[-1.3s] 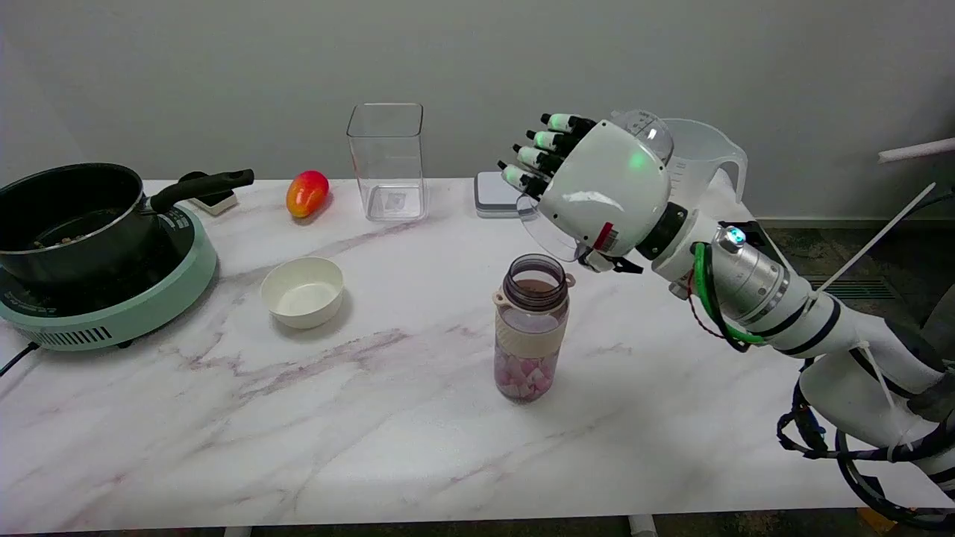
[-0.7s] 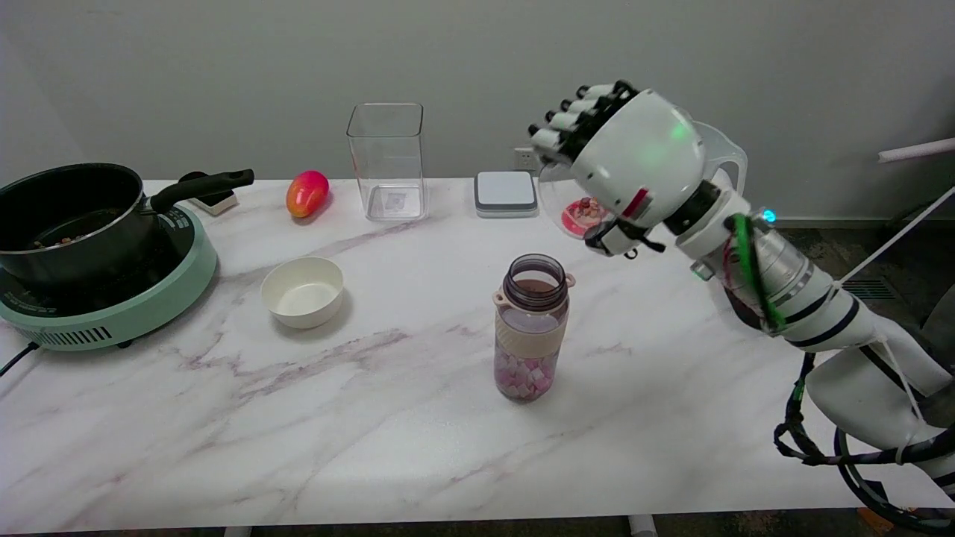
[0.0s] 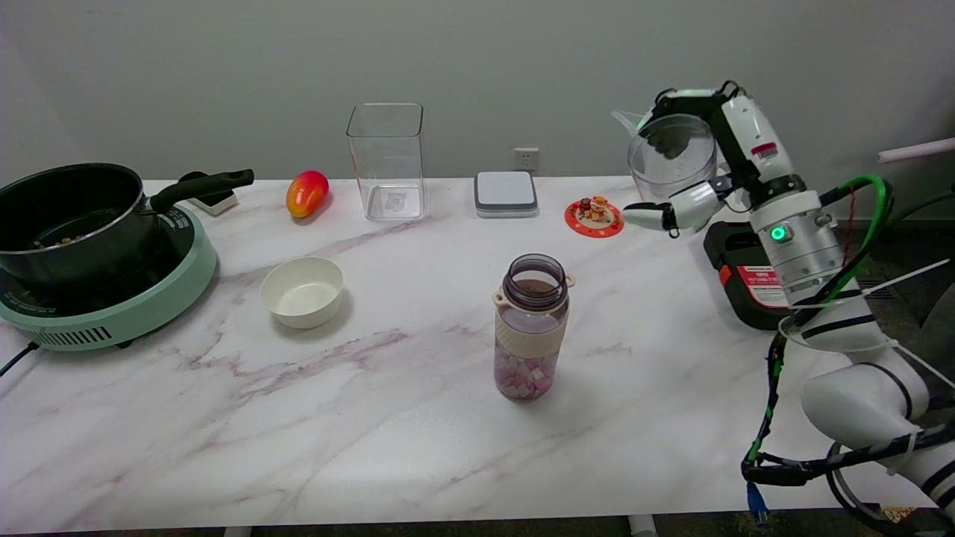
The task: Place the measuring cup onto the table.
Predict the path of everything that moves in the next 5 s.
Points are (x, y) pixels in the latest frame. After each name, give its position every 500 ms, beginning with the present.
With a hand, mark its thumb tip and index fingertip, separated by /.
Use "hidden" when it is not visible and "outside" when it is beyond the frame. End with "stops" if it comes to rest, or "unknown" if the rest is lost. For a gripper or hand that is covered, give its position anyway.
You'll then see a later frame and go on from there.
clear measuring cup: (667, 166) (640, 201) (607, 210) (569, 206) (542, 211) (527, 222) (526, 226) (528, 229) (532, 232) stops
five-fingered robot hand: (624, 213)/(640, 128) (603, 225)/(620, 156) (577, 225)/(589, 161) (540, 225)/(548, 158) (511, 237)/(520, 163) (494, 251)/(507, 171) (492, 253)/(506, 175) (494, 250)/(509, 179) (499, 246)/(514, 181) (505, 254)/(508, 176) (519, 266)/(511, 167)

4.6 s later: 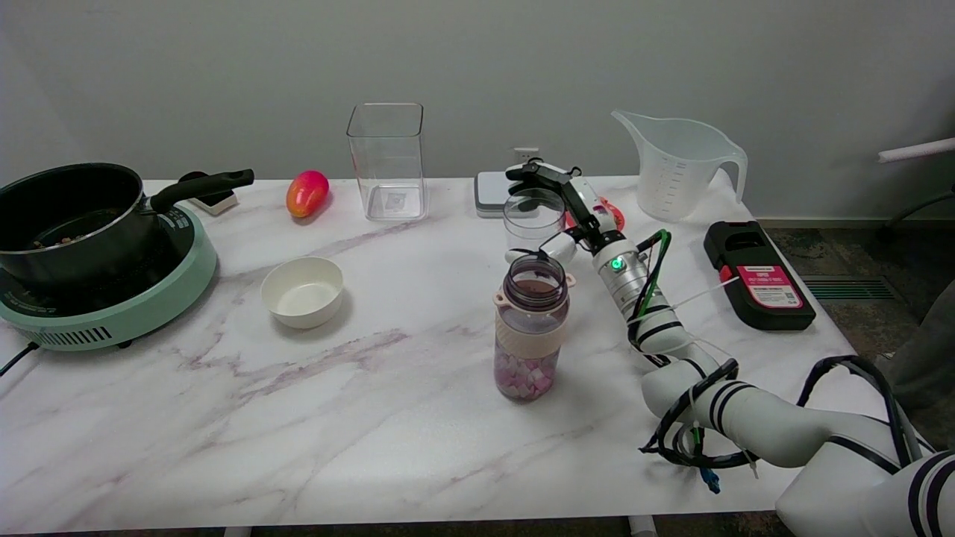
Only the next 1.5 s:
five-fingered robot hand: (506, 257)/(506, 175) (522, 268)/(512, 166) (551, 272)/(552, 152) (593, 262)/(613, 136)

